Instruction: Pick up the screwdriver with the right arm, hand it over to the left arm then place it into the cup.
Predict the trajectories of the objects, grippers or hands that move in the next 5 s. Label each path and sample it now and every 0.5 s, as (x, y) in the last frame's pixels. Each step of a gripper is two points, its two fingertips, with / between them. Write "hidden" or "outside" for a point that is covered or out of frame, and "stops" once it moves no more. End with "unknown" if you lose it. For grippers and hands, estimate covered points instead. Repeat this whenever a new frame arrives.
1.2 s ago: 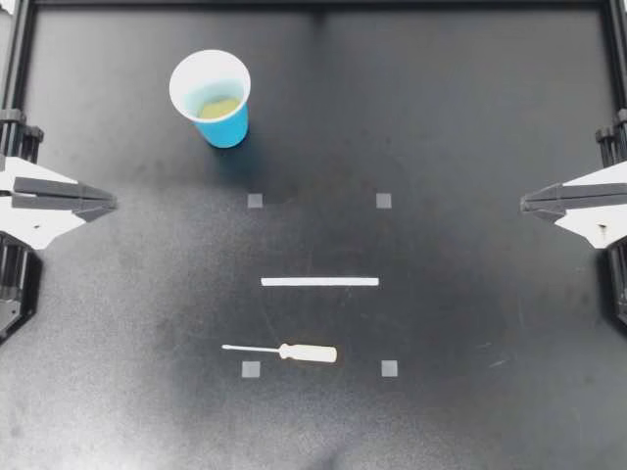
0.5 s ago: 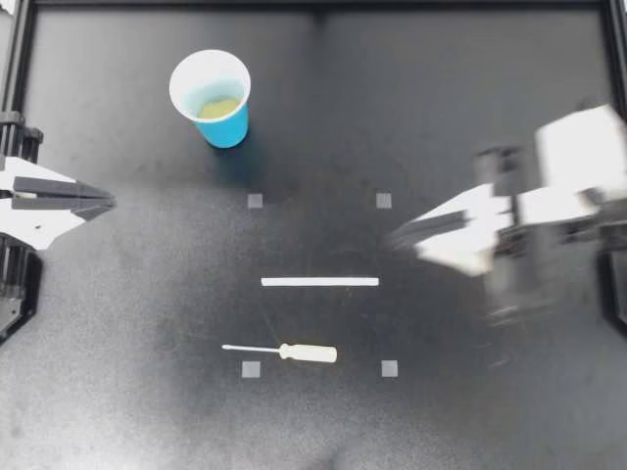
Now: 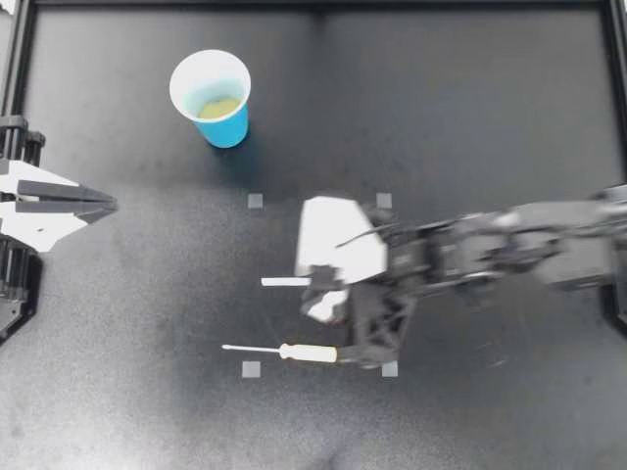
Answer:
yellow-handled screwdriver: (286, 352) (286, 352) (286, 352) (286, 350) (284, 354) (277, 339) (266, 286) (243, 242) (216, 219) (208, 214) (207, 213)
robot's left gripper: (101, 201)/(101, 210) (101, 205)/(100, 214) (97, 206)/(97, 214) (97, 207)/(96, 215) (98, 209)/(97, 217) (110, 200)/(108, 237) (148, 181)/(145, 243) (187, 180)/(184, 240) (186, 179)/(182, 239) (185, 206)/(185, 211) (185, 205)/(185, 208)
robot's right gripper: (309, 315)/(311, 287) (283, 372)/(286, 321) (288, 371)/(292, 322) (292, 368)/(295, 325) (293, 358)/(294, 350) (290, 358)/(291, 348) (288, 282)/(288, 272) (253, 237)/(253, 227) (230, 229)/(231, 218) (224, 225)/(225, 215) (221, 242)/(226, 192)

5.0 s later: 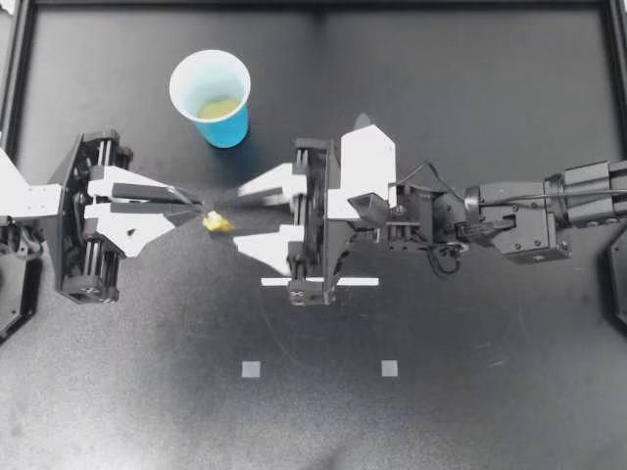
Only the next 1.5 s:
yellow-handled screwdriver: (207, 213) (206, 166) (205, 119) (205, 72)
robot's left gripper: (185, 205)/(185, 208) (172, 122)/(173, 124) (172, 65)/(173, 67) (187, 54)/(188, 56)
robot's right gripper: (221, 242)/(226, 192) (261, 235)/(267, 167) (298, 229)/(302, 159) (300, 229)/(304, 160)

